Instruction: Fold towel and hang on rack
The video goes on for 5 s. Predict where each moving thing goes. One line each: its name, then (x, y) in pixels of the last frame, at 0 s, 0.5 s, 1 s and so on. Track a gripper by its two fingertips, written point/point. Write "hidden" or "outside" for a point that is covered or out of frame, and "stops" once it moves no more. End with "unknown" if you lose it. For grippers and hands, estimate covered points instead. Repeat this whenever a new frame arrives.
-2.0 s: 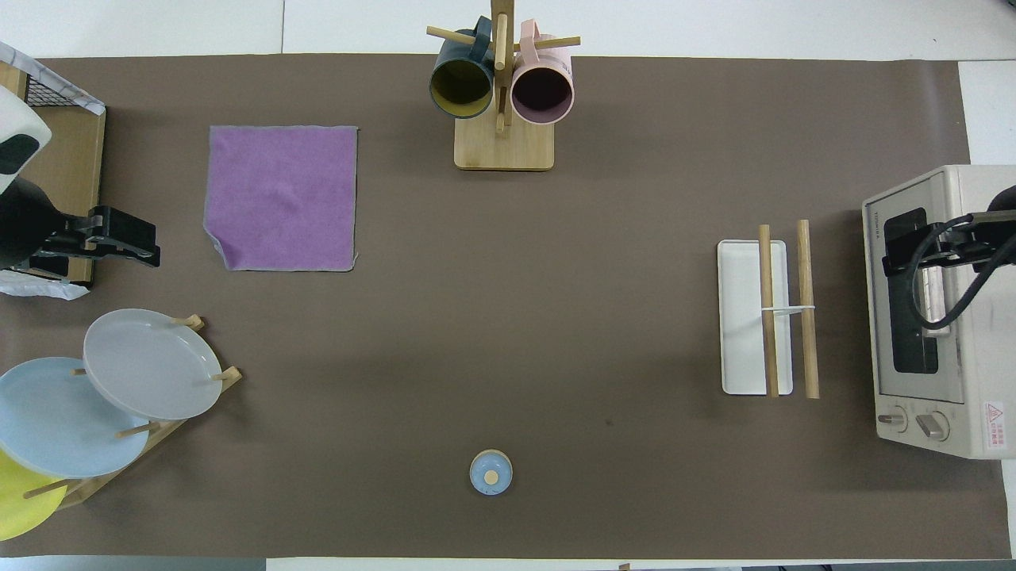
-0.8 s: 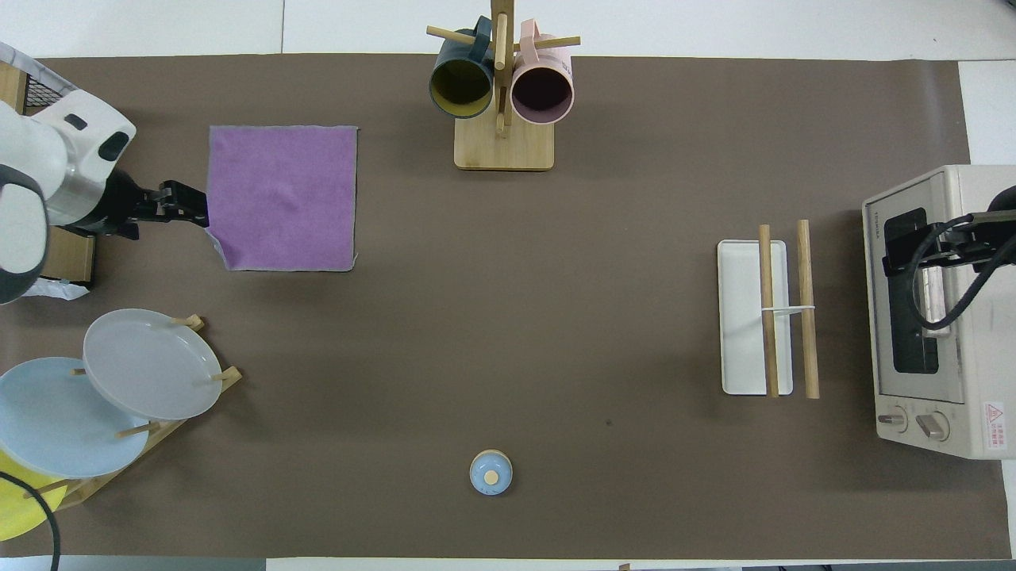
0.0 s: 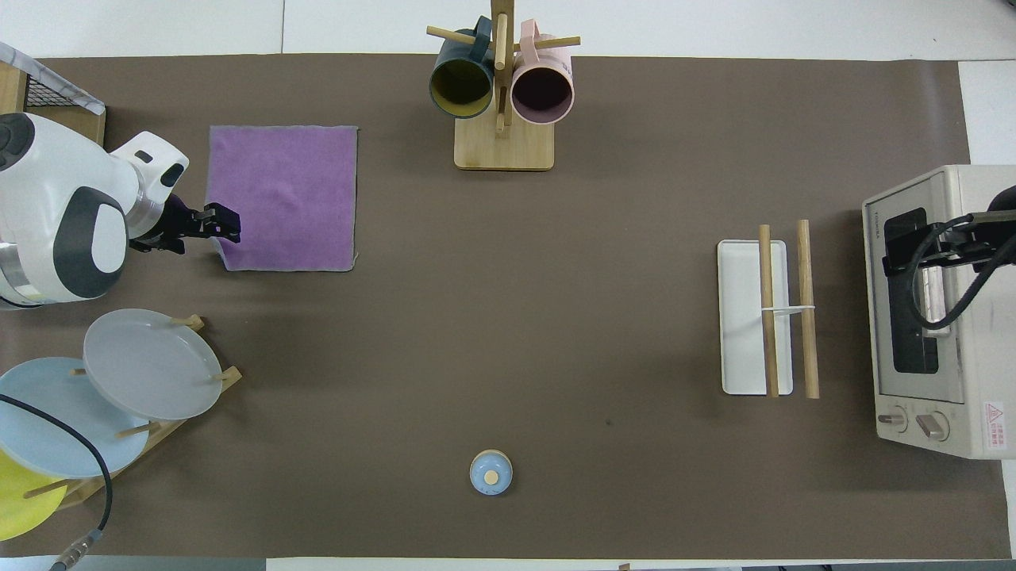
purple and grey towel: (281, 198) (281, 198) (281, 198) (280, 197) (317, 200) (328, 206) stops
robot's left gripper: (233, 240)/(187, 249) (228, 250)/(200, 256) (213, 253)/(212, 253) (208, 233)/(207, 233) (301, 230)/(300, 230) (349, 260)/(339, 259) (329, 247)/(273, 246) (307, 229)/(263, 237) (319, 230)/(278, 237) (321, 222)/(282, 229) (314, 224)/(298, 227)

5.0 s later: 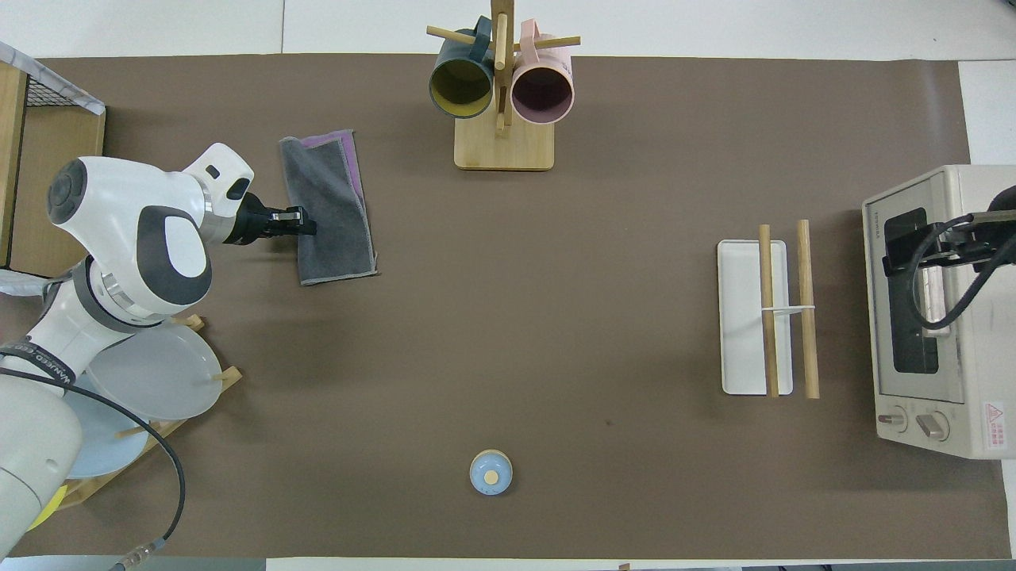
purple and grey towel: (329, 206) (328, 206) (326, 205) (342, 203) (363, 199) (378, 195) (380, 195) stops
robot's left gripper: (314, 224)/(299, 227) (309, 224)/(307, 224) (310, 192)/(308, 194) (358, 171)/(358, 173) (358, 171)/(358, 173) (366, 170)/(366, 173) (368, 170)/(368, 173) stops
robot's right gripper: (981, 263)/(896, 266) (981, 263)/(896, 266) (981, 263)/(896, 266) (923, 263)/(848, 259) (747, 264)/(698, 207) (634, 251)/(615, 173) (506, 265)/(515, 185) (442, 288)/(453, 215) (432, 263)/(446, 188) (417, 244)/(432, 168) (405, 224)/(421, 147)

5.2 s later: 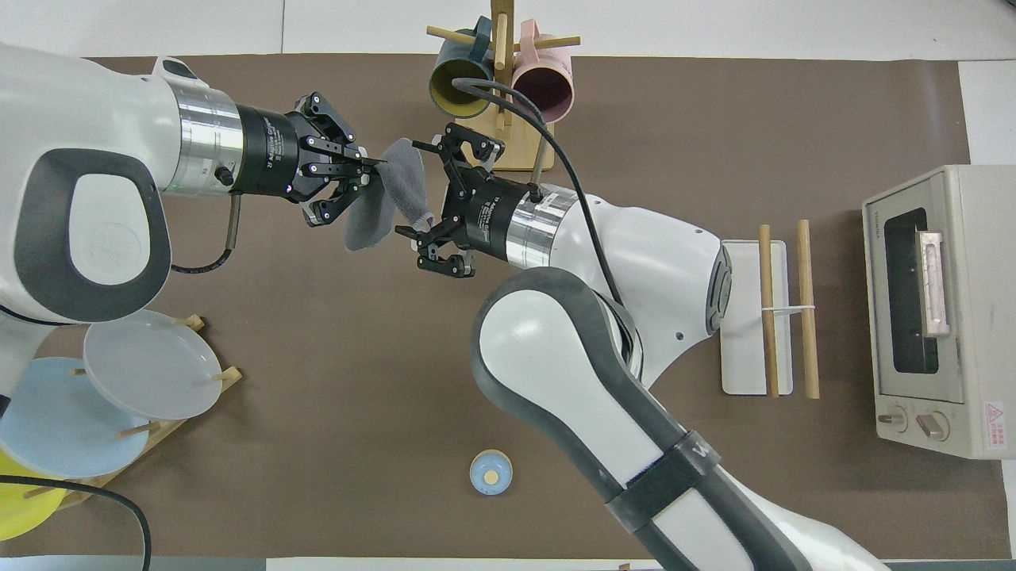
purple and grey towel: (387, 195) (387, 194) (389, 194) (396, 202) (440, 239) (557, 279) (644, 306) (725, 309) (783, 305) (797, 308) (781, 313)
robot's left gripper: (376, 168)/(376, 171) (381, 167)/(382, 169) (381, 166)/(382, 170) (375, 138)/(385, 196) (376, 141)/(400, 221) (325, 160)/(322, 240) (215, 168)/(175, 232) (165, 214)/(86, 236) (179, 282)/(94, 278) (176, 257)/(91, 253) (175, 242)/(87, 238)
robot's right gripper: (401, 213)/(414, 151) (406, 175)/(407, 173) (405, 176)/(406, 174) (403, 199)/(403, 197) (471, 233)/(470, 232) (587, 261)/(585, 260) (703, 289)/(702, 289) (783, 292)/(781, 293) (867, 297)/(866, 298) (859, 308)/(857, 308) (873, 308)/(841, 313)

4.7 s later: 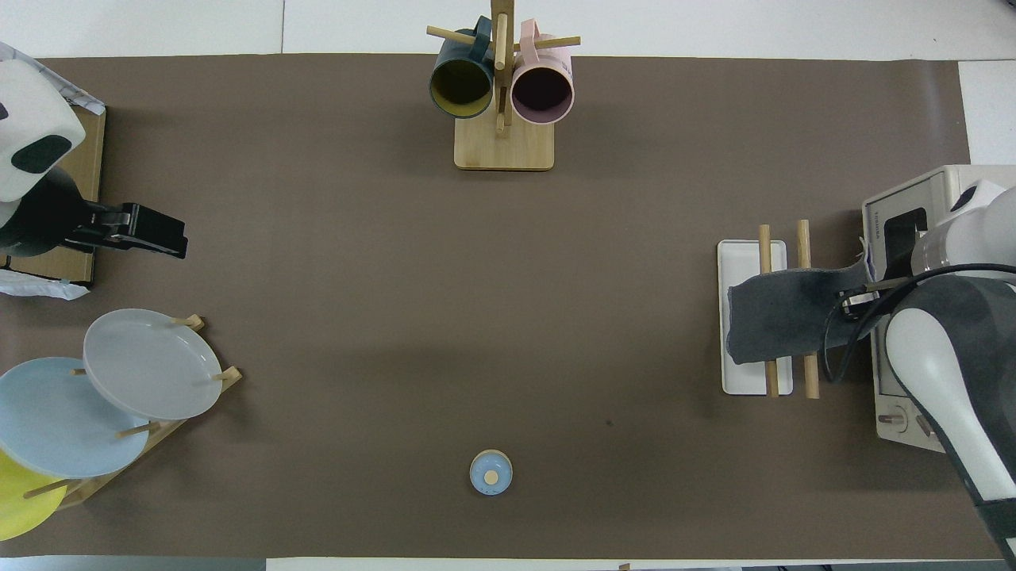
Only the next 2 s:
robot's left gripper: (177, 248)/(90, 243) (171, 242)/(84, 238) (167, 241)/(80, 238) (161, 241)/(73, 238) (153, 240)/(65, 238)
robot's right gripper: (859, 311)/(852, 312) (896, 300)/(834, 308) (953, 270)/(873, 281) (989, 257)/(902, 268) (976, 250)/(889, 262)

